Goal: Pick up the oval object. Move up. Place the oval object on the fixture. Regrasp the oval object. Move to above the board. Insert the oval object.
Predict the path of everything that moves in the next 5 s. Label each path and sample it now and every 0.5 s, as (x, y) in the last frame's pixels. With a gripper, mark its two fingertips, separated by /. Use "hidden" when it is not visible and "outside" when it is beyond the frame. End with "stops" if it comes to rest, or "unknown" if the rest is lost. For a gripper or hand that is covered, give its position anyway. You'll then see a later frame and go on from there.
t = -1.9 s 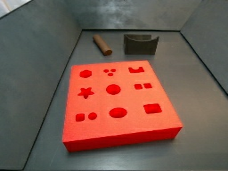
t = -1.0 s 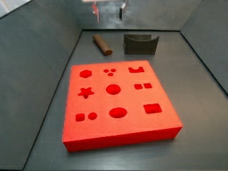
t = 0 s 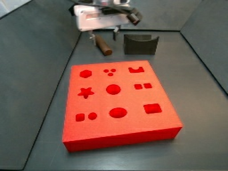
brown oval peg: (102, 45) (102, 45) (103, 45) (103, 45) (104, 39) (104, 28) (104, 15) (104, 3) (110, 9) (119, 13) (131, 9)
gripper: (115, 41)/(97, 45) (105, 45)/(97, 47) (105, 45)/(97, 47) (107, 44)/(99, 46) (107, 39)/(99, 42) (107, 30)/(99, 32) (107, 17)/(98, 19) (107, 2)/(97, 4) (113, 11)/(103, 12) (125, 20)/(114, 20) (134, 22)/(123, 22)

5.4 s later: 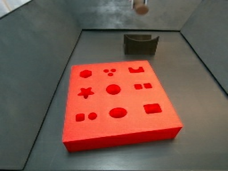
brown oval peg: (140, 5) (141, 4) (143, 2) (143, 12) (143, 28) (142, 39) stops
gripper: (146, 8)/(134, 9) (151, 5)/(140, 6) (151, 5)/(140, 5) (149, 17)/(138, 16) (147, 35)/(137, 34) (147, 41)/(138, 41) (154, 37)/(133, 36) (158, 20)/(135, 19) (152, 14)/(128, 13) (139, 14)/(115, 13) (124, 29)/(101, 27)

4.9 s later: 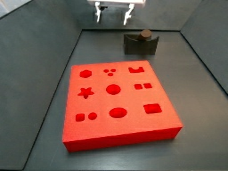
gripper: (126, 25)/(103, 23) (122, 39)/(101, 33) (120, 41)/(104, 30) (118, 42)/(108, 26) (116, 41)/(112, 21) (112, 41)/(114, 18) (110, 41)/(113, 18) (111, 41)/(112, 18) (121, 41)/(121, 17) (129, 41)/(129, 18) (134, 41)/(135, 18)

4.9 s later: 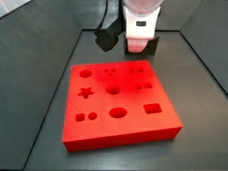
brown oval peg: (142, 39) (142, 39) (142, 38) (141, 25) (141, 10) (138, 2) (125, 1) (112, 2) (109, 4) (110, 5) (113, 7)
gripper: (133, 41)/(134, 18) (138, 41)/(139, 18) (142, 41)/(143, 18) (142, 29)/(141, 18) (140, 10)/outside outside outside outside outside outside outside

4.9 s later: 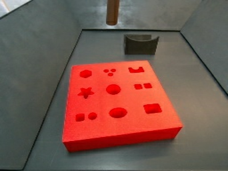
brown oval peg: (113, 6) (113, 8) (112, 11) (119, 17) (134, 25) (141, 38) (132, 41) (129, 49) (132, 65) (126, 76) (125, 79)
gripper: outside outside outside outside outside (157, 5)/outside (141, 22)/(120, 10) (137, 42)/(119, 29) (137, 62)/(124, 48) (129, 72)/(119, 58) (125, 78)/(116, 62)

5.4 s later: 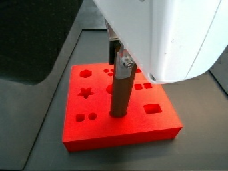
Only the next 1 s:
brown oval peg: (123, 81) (123, 82) (122, 87)
gripper: (125, 78)/(116, 63) (124, 79)/(115, 64) (123, 84)/(115, 68)

